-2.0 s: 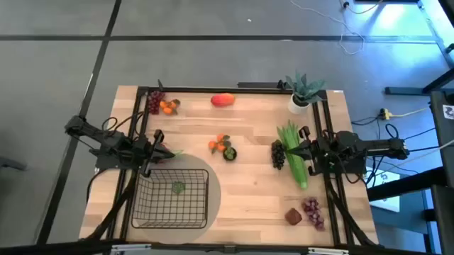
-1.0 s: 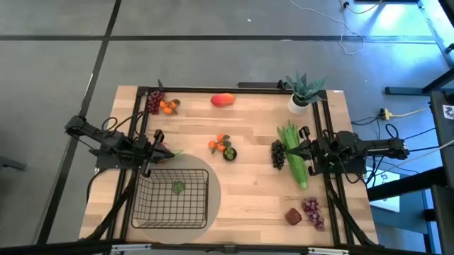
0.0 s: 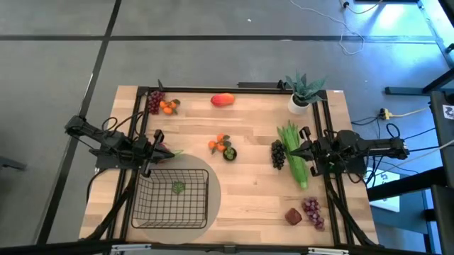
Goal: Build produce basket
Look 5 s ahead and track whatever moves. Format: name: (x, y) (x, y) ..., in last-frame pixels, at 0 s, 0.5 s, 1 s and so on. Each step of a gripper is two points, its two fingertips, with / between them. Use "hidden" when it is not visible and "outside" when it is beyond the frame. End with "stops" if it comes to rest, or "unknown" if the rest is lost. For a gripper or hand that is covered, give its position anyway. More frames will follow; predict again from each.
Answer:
robot's left gripper: (174, 156)/(174, 156) (174, 156)/(174, 156) (174, 156)/(174, 156) (170, 149)/(170, 149) (169, 141)/(169, 141) (170, 140)/(170, 140) (170, 140)/(170, 140) (170, 140)/(170, 140) (170, 139)/(170, 139) (171, 136)/(171, 140) (173, 144)/(175, 148)
robot's right gripper: (289, 154)/(289, 154) (286, 137)/(286, 137) (281, 135)/(281, 135) (275, 137)/(275, 137) (276, 142)/(276, 142) (278, 148)/(278, 148) (273, 151)/(275, 148) (262, 148)/(263, 144) (264, 155)/(264, 151) stops

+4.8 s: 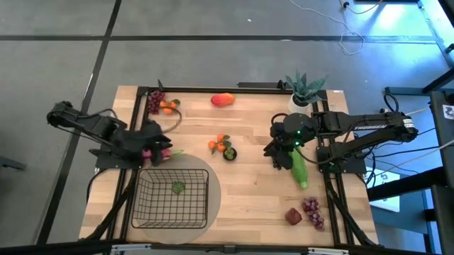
green corn in husk: (294, 156) (294, 156) (294, 156) (294, 156) (294, 156) (294, 156) (294, 156) (294, 155) (293, 155) (290, 151) (279, 136)
robot's left gripper: (172, 141)/(173, 145) (172, 146)/(173, 150) (171, 147)/(172, 151) (173, 145)/(174, 149) (176, 146)/(177, 150) (184, 147)/(185, 151) stops
robot's right gripper: (264, 156)/(264, 151) (264, 156)/(264, 151) (264, 156)/(264, 151) (264, 156)/(264, 151) (272, 142)/(276, 140) (287, 136)/(292, 134) (286, 130)/(290, 129) (286, 133)/(290, 132) (289, 136)/(289, 136) (278, 130)/(278, 130) (275, 115)/(275, 115)

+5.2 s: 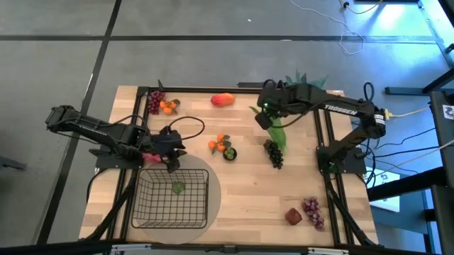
green corn in husk: (274, 129) (247, 114) (218, 121) (200, 134) (189, 150) (181, 165) (181, 173) (182, 176) (183, 174) stops
robot's left gripper: (187, 148)/(187, 152) (186, 144)/(187, 148) (177, 137)/(177, 142) (173, 135)/(173, 140) (173, 138)/(172, 143) (172, 145)/(171, 150) (170, 148)/(168, 152) (166, 152)/(164, 157) (164, 156)/(161, 161) (164, 155)/(162, 159) (155, 144)/(153, 149)
robot's right gripper: (270, 109)/(270, 109) (245, 100)/(245, 100) (216, 101)/(216, 101) (196, 125)/(196, 125) (184, 144)/(184, 144) (176, 156)/(176, 156) (178, 170)/(178, 170) (178, 170)/(178, 170) (181, 164)/(181, 164) (181, 162)/(181, 162) (178, 167)/(178, 167)

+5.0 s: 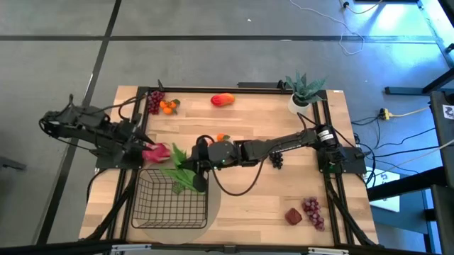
green corn in husk: (184, 173) (179, 174) (182, 176) (183, 176) (183, 176) (183, 176) (184, 176) (184, 176) (187, 176) (196, 175) (204, 173)
robot's left gripper: (155, 144)/(153, 149) (154, 144)/(153, 149) (154, 144)/(153, 149) (154, 146)/(152, 151) (164, 162)/(162, 166) (178, 166)/(176, 170) (185, 167)/(183, 172) (187, 168)/(185, 173) (193, 167)/(191, 171) (203, 157)/(202, 161) (191, 141)/(191, 146)
robot's right gripper: (178, 167)/(178, 167) (172, 165)/(172, 165) (178, 169)/(178, 169) (183, 169)/(183, 169) (184, 168)/(184, 168) (184, 168)/(184, 168) (184, 172)/(184, 170) (186, 173)/(187, 166) (180, 169)/(180, 160) (182, 168)/(181, 159) (190, 160)/(190, 151)

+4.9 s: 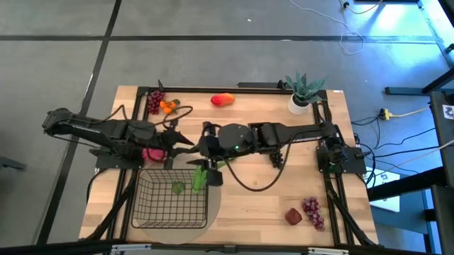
pink dragon fruit: (160, 154) (160, 154) (160, 154) (160, 154) (160, 153) (160, 152) (161, 150) (161, 149) (167, 178) (174, 200) (179, 207)
robot's left gripper: (194, 144)/(194, 149) (175, 145)/(175, 149) (175, 150)/(176, 155) (176, 149)/(177, 153) (176, 152)/(177, 155) (176, 155)/(176, 155) (176, 145)/(176, 145) (174, 142)/(174, 142) (178, 173)/(178, 173) (185, 197)/(185, 197) (184, 212)/(184, 212)
robot's right gripper: (187, 162)/(187, 154) (210, 156)/(209, 148) (214, 154)/(214, 146) (217, 154)/(216, 146) (217, 155)/(217, 146) (217, 155)/(217, 146) (217, 155)/(217, 146) (217, 155)/(217, 146) (220, 166)/(218, 158) (227, 177)/(223, 169) (225, 177)/(222, 169)

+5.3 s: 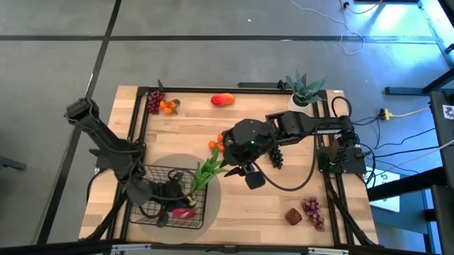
robot's left gripper: (194, 208)/(194, 208) (205, 215)/(205, 215) (205, 214)/(204, 216) (203, 213)/(201, 217) (192, 189)/(191, 194) (180, 146)/(180, 150) (178, 129)/(179, 132) (177, 129)/(179, 131) (185, 123)/(187, 126) (191, 113)/(193, 115) (190, 118)/(192, 121)
robot's right gripper: (225, 177)/(221, 169) (225, 177)/(221, 169) (226, 177)/(221, 170) (228, 176)/(224, 168) (240, 162)/(236, 153) (245, 150)/(244, 142) (251, 140)/(253, 133) (259, 157)/(261, 150) (256, 126)/(258, 119) (255, 128)/(255, 122) (272, 154)/(272, 148)

